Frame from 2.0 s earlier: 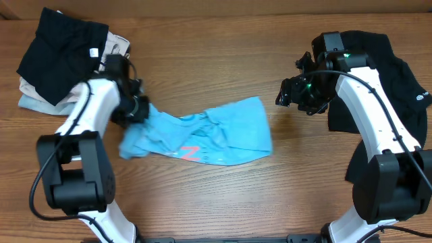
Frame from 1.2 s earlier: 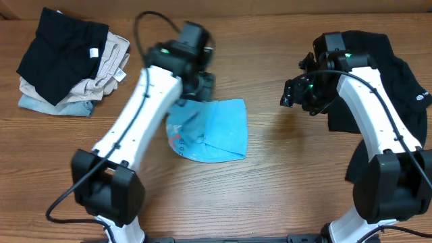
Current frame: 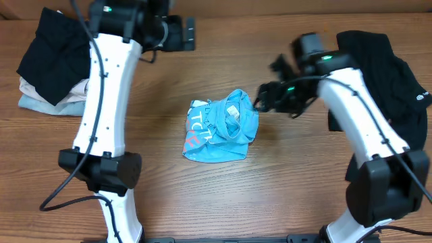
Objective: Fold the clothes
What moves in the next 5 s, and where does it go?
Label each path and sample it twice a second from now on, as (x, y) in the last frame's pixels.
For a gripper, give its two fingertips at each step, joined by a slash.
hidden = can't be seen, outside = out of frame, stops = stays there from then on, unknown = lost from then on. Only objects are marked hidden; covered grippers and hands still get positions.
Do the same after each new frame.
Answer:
light blue printed T-shirt: (219, 128) (219, 128) (219, 128) (221, 130) (225, 133) (225, 133) (218, 128) (190, 110) (178, 103) stops
robot's left gripper: (155, 45)/(191, 41) (147, 46)/(183, 43) (146, 51)/(182, 47) (145, 55)/(181, 53) (147, 61)/(183, 61) (201, 113)/(232, 123) (190, 123)/(215, 139) (156, 83)/(177, 103) (201, 84)/(228, 101) (190, 107)/(218, 115) (198, 102)/(204, 104)
robot's right gripper: (251, 110)/(273, 111) (239, 134)/(249, 133) (237, 127)/(243, 126) (262, 160)/(262, 160) (260, 149)/(285, 155) (292, 91)/(322, 104) (292, 89)/(322, 101) stops

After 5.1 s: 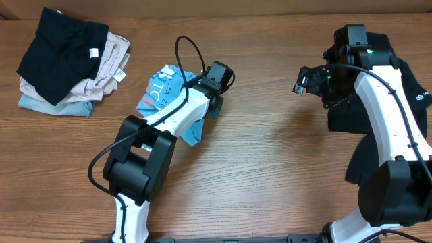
light blue printed T-shirt: (176, 103) (140, 63) (106, 33) (81, 48) (55, 63) (58, 63) stops
robot's left gripper: (199, 103)/(200, 103) (148, 68)/(148, 69) (63, 13)/(64, 13) outside (77, 65)/(92, 64) (89, 45)/(122, 44) (56, 10)/(99, 9) (59, 12)/(101, 11) stops
robot's right gripper: (294, 91)/(324, 102) (294, 91)/(324, 101) (294, 92)/(324, 103) (294, 92)/(324, 103) (294, 90)/(324, 100) (294, 88)/(325, 99) (336, 44)/(379, 55) (367, 61)/(418, 69) (375, 21)/(429, 29) (326, 109)/(365, 109) (309, 137)/(343, 136)

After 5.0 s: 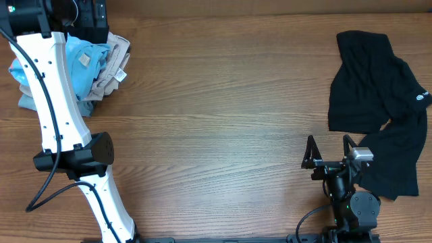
robot's left gripper: (59, 12)/(101, 11) (59, 12)/(101, 11) (59, 12)/(101, 11) (69, 39)/(109, 38) (50, 55)/(98, 54) (73, 116)/(118, 112) (92, 138)/(131, 134) (103, 146)/(139, 142) stops

